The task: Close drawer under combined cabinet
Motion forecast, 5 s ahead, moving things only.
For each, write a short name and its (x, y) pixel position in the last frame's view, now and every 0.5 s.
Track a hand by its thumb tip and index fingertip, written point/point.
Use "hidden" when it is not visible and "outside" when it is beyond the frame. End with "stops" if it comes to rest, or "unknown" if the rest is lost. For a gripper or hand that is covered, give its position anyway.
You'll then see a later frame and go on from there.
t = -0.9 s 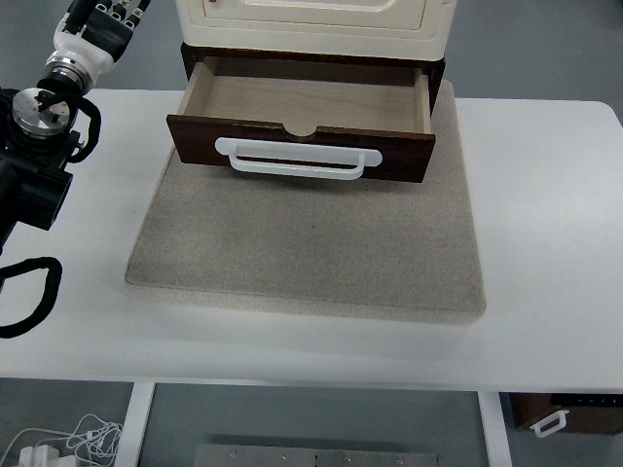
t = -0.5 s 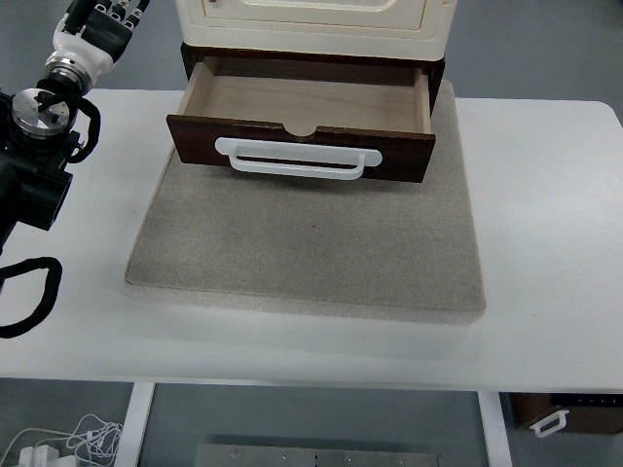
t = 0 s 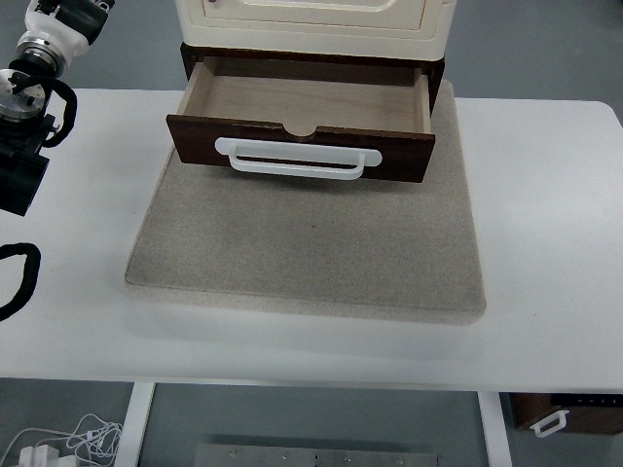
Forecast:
black and white robot hand: outside outside outside outside outside (314, 166)/(388, 54) (278, 265)/(355, 192) (274, 260)/(345, 196) (269, 255)/(334, 201) (270, 245)/(329, 194) (279, 224)/(332, 172)

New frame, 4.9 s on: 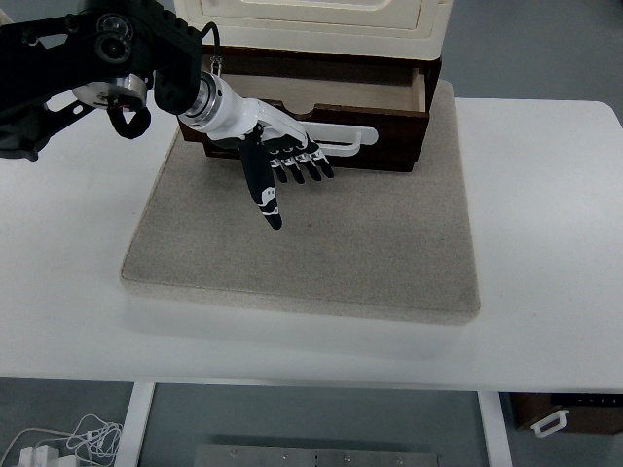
black and white robot hand: (277, 228)/(332, 176) (284, 211)/(333, 157) (291, 192)/(331, 137) (296, 175)/(329, 120) (303, 167)/(333, 111) (360, 87)/(389, 47) outside outside outside outside (83, 23)/(102, 1)

